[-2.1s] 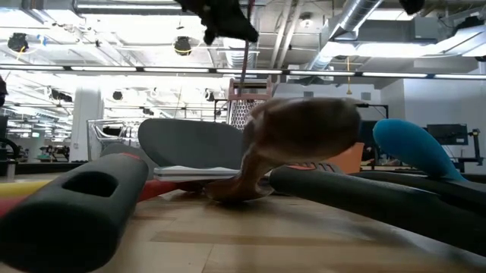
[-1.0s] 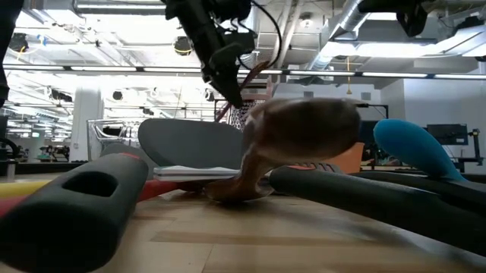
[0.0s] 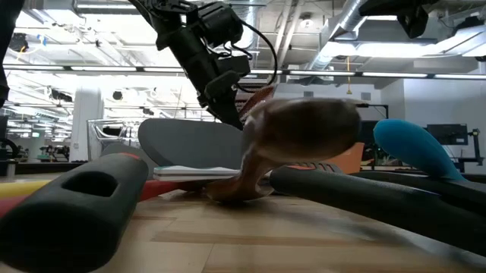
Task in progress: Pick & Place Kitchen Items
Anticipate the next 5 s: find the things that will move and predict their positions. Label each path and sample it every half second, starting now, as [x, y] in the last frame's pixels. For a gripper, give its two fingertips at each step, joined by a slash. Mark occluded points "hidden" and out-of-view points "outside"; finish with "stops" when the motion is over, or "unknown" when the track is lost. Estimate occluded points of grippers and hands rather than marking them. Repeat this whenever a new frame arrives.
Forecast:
robot's left gripper: [240, 129]/[241, 129] [243, 122]/[248, 122] [246, 54]/[249, 50] outside outside outside outside outside outside outside outside

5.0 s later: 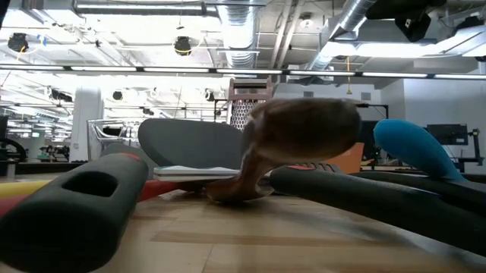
robot's left gripper: outside outside [301, 91]/[301, 91] [269, 116]/[269, 116] [284, 107]/[284, 107] outside outside outside [294, 129]/[294, 129] [291, 137]/[291, 137] [270, 147]/[270, 147]
robot's right gripper: [367, 16]/[367, 16] [368, 18]/[368, 18] [369, 22]/[369, 22] [369, 22]/[369, 22] [369, 22]/[369, 22] [370, 26]/[370, 26] [374, 34]/[374, 34] stops

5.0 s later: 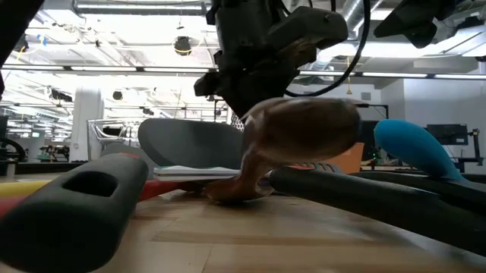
teal and white patterned spatula: [228, 172] [228, 172] [226, 171] [231, 164] [234, 144] [241, 105] hidden hidden hidden [250, 4] [256, 7]
dark wooden spoon: [283, 147] [283, 147] [292, 114] [296, 87] [292, 103] [286, 136] [286, 140] stops
grey silicone spoon: [194, 146] [194, 146] [188, 144] [176, 145] [175, 146] [171, 148] stops
blue silicone utensil: [419, 151] [419, 151] [420, 152] [417, 131] [417, 138] [420, 155] stops
robot's left gripper: [270, 147]/[270, 147] [271, 148]/[275, 147] [261, 172]/[277, 172] [260, 189]/[274, 189] [274, 186]/[275, 186] [290, 93]/[290, 93] outside outside outside outside outside
robot's right gripper: [374, 34]/[374, 34] [374, 34]/[374, 34] [374, 34]/[374, 34] [374, 34]/[374, 34] [374, 35]/[374, 35] [374, 35]/[374, 35] [374, 35]/[374, 35] [367, 7]/[367, 7] outside outside outside

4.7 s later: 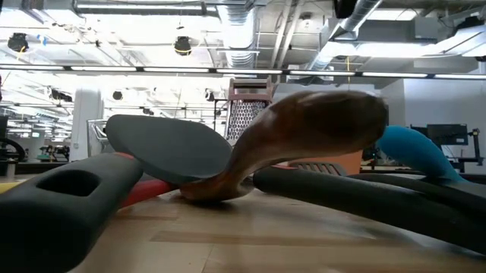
teal and white patterned spatula: [250, 4] [260, 9] [266, 13] [279, 18] [276, 16] [273, 14] [274, 13] [297, 23] [307, 52] [314, 70] hidden
robot's right gripper: outside outside outside outside outside outside outside outside [298, 36]/[298, 36] [311, 63]/[311, 63] [308, 100]/[308, 100]

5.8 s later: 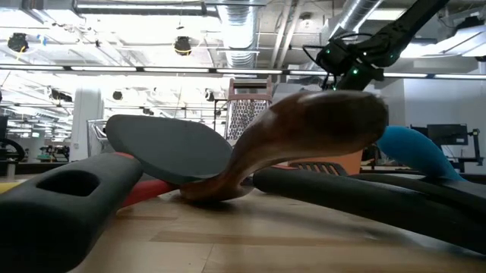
robot's right gripper: [309, 134]/[309, 134] [314, 139]/[314, 139] [310, 127]/[316, 131] [317, 42]/[319, 46] outside outside outside outside outside outside outside

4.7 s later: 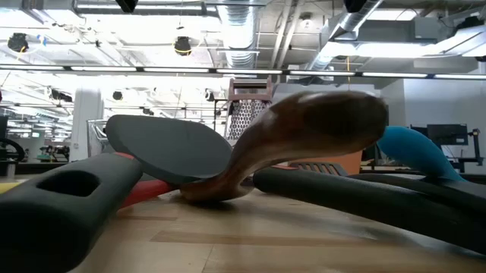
robot's right gripper: outside outside outside [389, 11]/[389, 11] [418, 80]/[415, 81] [433, 100]/[394, 107] [433, 138]/[395, 140] [462, 165]/[418, 165] [470, 175]/[422, 173] [466, 173]/[419, 172] [476, 205]/[429, 199]

